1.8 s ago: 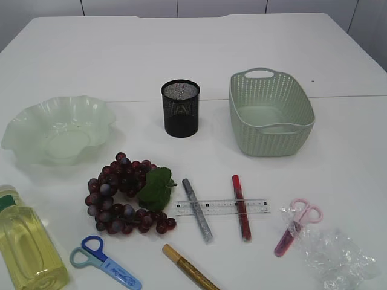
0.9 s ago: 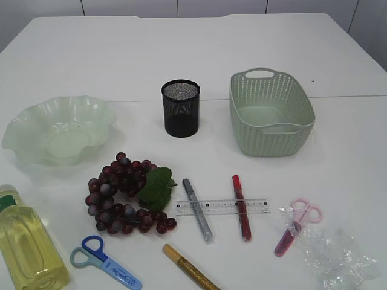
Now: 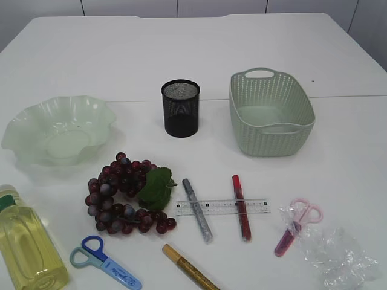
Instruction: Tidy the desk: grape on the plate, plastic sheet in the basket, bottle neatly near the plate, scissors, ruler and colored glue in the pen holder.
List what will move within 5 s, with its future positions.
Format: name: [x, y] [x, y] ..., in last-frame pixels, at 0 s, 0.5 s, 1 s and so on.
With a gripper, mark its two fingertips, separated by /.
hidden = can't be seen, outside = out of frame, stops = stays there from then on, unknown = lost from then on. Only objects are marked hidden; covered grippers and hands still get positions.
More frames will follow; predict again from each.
bunch of dark red grapes: [128, 195] [128, 195] [128, 195] [128, 195] [128, 195] [128, 195] [128, 195] [127, 195] [125, 187] [110, 142] [91, 115]
robot's left gripper: outside outside outside outside [70, 157]/[96, 165] [84, 171]/[113, 182] [94, 183]/[122, 194] [98, 188]/[114, 196] [100, 176]/[109, 181] [88, 124]/[97, 127] [41, 51]/[51, 53]
robot's right gripper: outside outside outside [385, 170]/outside [382, 171]/outside [382, 171]/outside [372, 173]/outside stops

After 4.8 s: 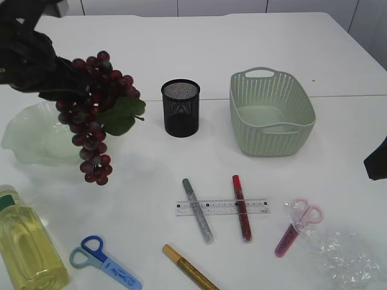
bunch of dark red grapes: [99, 111] [82, 120] [65, 129] [60, 135] [69, 136] [79, 137] [82, 138] stops
pale green wavy plate: [59, 130] [59, 134] [59, 138] [60, 140] [61, 139] stops
robot's left gripper: [67, 84]/[77, 87] [31, 60]/[42, 61] [41, 94]/[58, 97] [27, 82]/[62, 88] outside/[32, 67] outside outside outside outside outside outside
robot's right gripper: [372, 172]/outside [372, 172]/outside [371, 170]/outside [372, 171]/outside [373, 175]/outside [373, 219]/outside [353, 247]/outside [348, 261]/[385, 238] [340, 280]/[375, 258] [349, 276]/[360, 269] [355, 272]/[355, 272]

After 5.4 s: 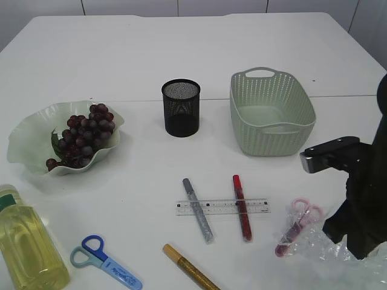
crumpled clear plastic sheet: [334, 245] [327, 202] [308, 138] [285, 92] [271, 74] [264, 88] [265, 106] [274, 108] [278, 109] stops
robot's right gripper: [358, 254]/[358, 254] [340, 213]/[340, 213] [317, 144]/[317, 144] [291, 101]/[291, 101] [273, 80]/[273, 80] [265, 93]/[267, 93] [255, 90]/[277, 91] [259, 49]/[287, 51] [271, 47]/[303, 50] [299, 126]/[336, 126] [339, 195]/[379, 189]

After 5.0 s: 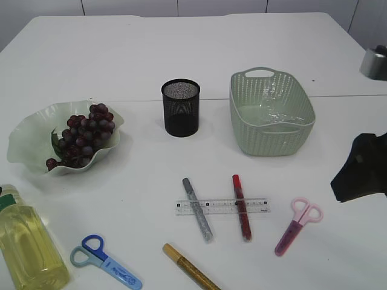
robot's left gripper: outside outside outside/[10, 221] [0, 272]/[37, 246] outside/[36, 221] outside/[41, 234] [1, 261]/[45, 233] [3, 263]/[49, 234] [10, 261]/[50, 235] [13, 265]/[52, 239] [16, 262]/[47, 242]
robot's right gripper: [341, 192]/[381, 187] [347, 191]/[386, 183] [345, 191]/[384, 183] [344, 190]/[383, 182] [342, 187]/[381, 179] [341, 185]/[380, 176] stops

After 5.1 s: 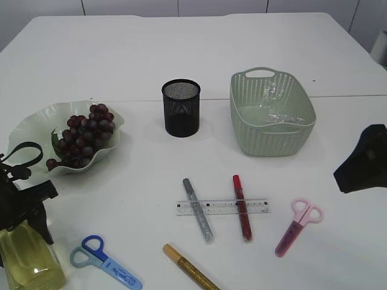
bottle of yellow liquid: [24, 242] [23, 234] [29, 192] [34, 151] [39, 132] [43, 126] [49, 124] [58, 137] [61, 130] [56, 101] [52, 73]
robot's left gripper: [15, 262]/[47, 242] [11, 261]/[43, 250] outside/[15, 221] [13, 170]/[35, 178] [52, 114]/[72, 124] [65, 121]/[84, 133] [41, 126]/[64, 134] [72, 144]/[92, 150] [36, 156]/[58, 165] [23, 137]/[49, 146] [47, 75]/[74, 82]

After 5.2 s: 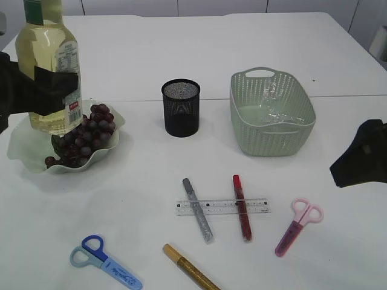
bottle of yellow liquid: [50, 63] [82, 65] [112, 80] [127, 115] [128, 132] [128, 144] [125, 143] [126, 145] [123, 148] stops
robot's left gripper: [47, 72]/[74, 78] [82, 72]/[106, 79] [122, 89]/[141, 103] [126, 118]/[144, 130] [128, 143]/[145, 154] [127, 147]/[144, 155] [124, 145]/[144, 155] [123, 141]/[146, 152] [124, 136]/[148, 148] [122, 116]/[147, 129] [110, 72]/[138, 85]

